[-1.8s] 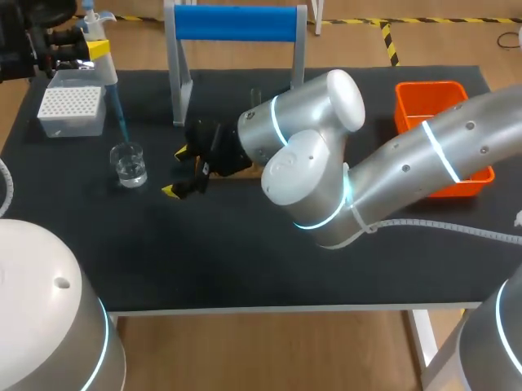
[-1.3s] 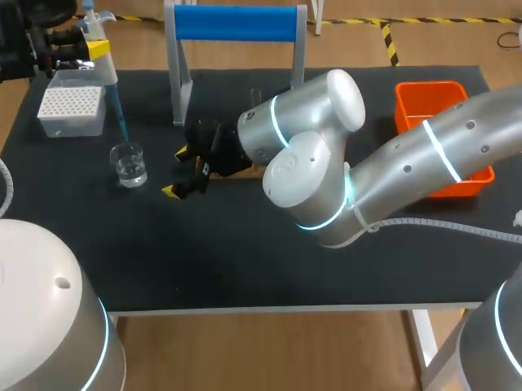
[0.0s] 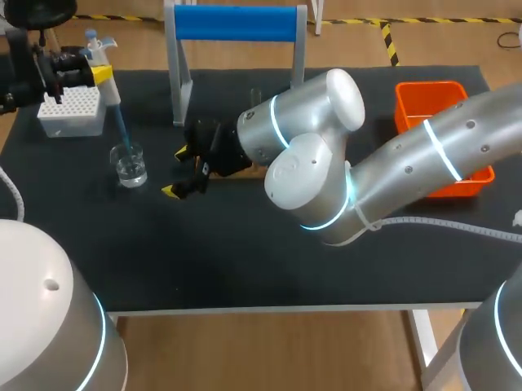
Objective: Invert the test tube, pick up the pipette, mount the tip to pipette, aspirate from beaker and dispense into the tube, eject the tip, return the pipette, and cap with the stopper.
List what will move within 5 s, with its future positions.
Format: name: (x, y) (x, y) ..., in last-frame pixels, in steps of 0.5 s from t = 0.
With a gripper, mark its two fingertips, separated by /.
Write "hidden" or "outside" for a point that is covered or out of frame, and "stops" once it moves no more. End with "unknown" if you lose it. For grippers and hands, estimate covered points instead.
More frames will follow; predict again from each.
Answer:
white and blue pipette with tip: (108, 86) (111, 99) (113, 106) stops
robot's left gripper: (107, 60)/(110, 67) (110, 74)/(114, 81) (113, 81)/(117, 88) stops
robot's right gripper: (163, 192)/(174, 161) (163, 191)/(174, 161) (163, 191)/(174, 161) (163, 191)/(174, 161) (163, 191)/(174, 161) (156, 185)/(164, 150) (159, 138)/(163, 101) (164, 96)/(166, 60) (136, 65)/(137, 42) (112, 42)/(112, 41) (97, 40)/(97, 40)

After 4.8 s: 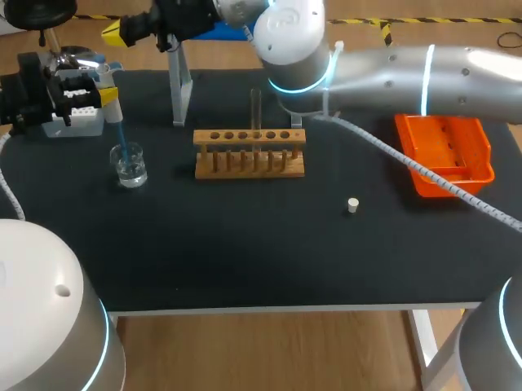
robot's right gripper: (101, 40)/(101, 40) (94, 42)/(94, 42) (84, 44)/(84, 44) (78, 47)/(78, 47) (80, 51)/(80, 51) (82, 56)/(82, 55) (84, 66)/(84, 66) (82, 57)/(82, 57) (114, 68)/(113, 42) (184, 101)/(180, 71) (244, 105)/(242, 75)

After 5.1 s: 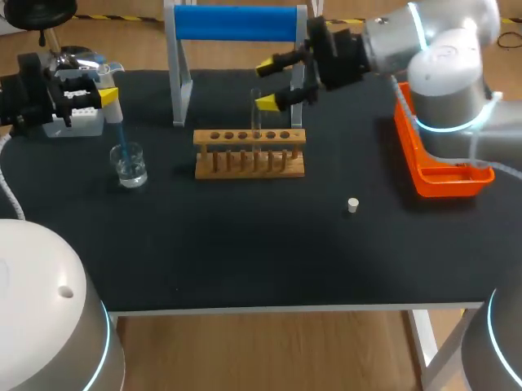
white and blue pipette with tip: (113, 107) (113, 107) (113, 107) (113, 107) (113, 107) (113, 107) (113, 107) (113, 107) (112, 105) (120, 91) (143, 62)
robot's left gripper: (113, 81)/(117, 89) (113, 81)/(117, 89) (113, 81)/(117, 89) (113, 81)/(117, 89) (113, 81)/(117, 89) (113, 81)/(117, 89) (113, 81)/(117, 89) (113, 81)/(117, 89) (113, 81)/(117, 89) (111, 64)/(115, 73) (116, 36)/(121, 45)
robot's right gripper: (254, 104)/(253, 75) (280, 110)/(279, 83) (274, 120)/(271, 93) (265, 127)/(262, 99) (255, 132)/(251, 103) (250, 133)/(248, 105) (246, 134)/(244, 105) stops

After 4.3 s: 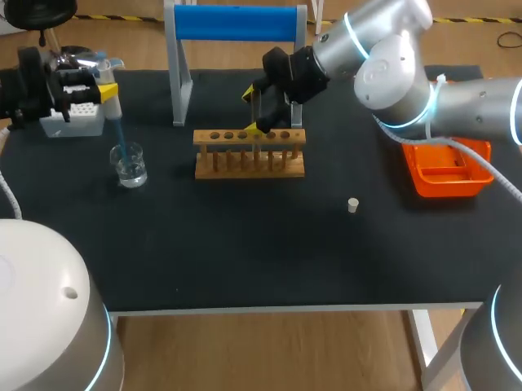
white and blue pipette with tip: (111, 102) (134, 74) (156, 45) (188, 27) (226, 15) (256, 5) stops
robot's left gripper: (113, 76)/(117, 84) (111, 49)/(115, 58) (143, 15)/(147, 24) outside outside stops

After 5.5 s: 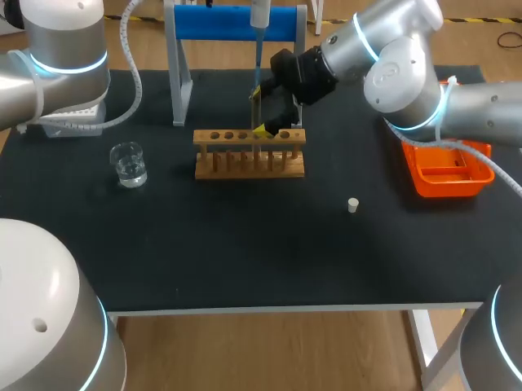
white and blue pipette with tip: (260, 4) (258, 10) (258, 12) (259, 10) (259, 11) (258, 15) (257, 20) (256, 25) (255, 32) (255, 37) (255, 40)
robot's left gripper: outside outside outside outside outside outside outside outside/(266, 5) (262, 3)/(264, 10) (263, 9)/(265, 17) (263, 13)/(265, 21)

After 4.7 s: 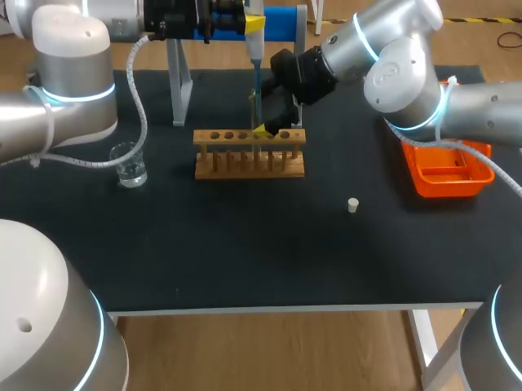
robot's right gripper: (253, 134)/(250, 104) (253, 134)/(250, 104) (253, 134)/(250, 104) (253, 134)/(250, 104) (266, 126)/(264, 93) (301, 104)/(306, 64) (322, 39)/outside outside outside outside outside

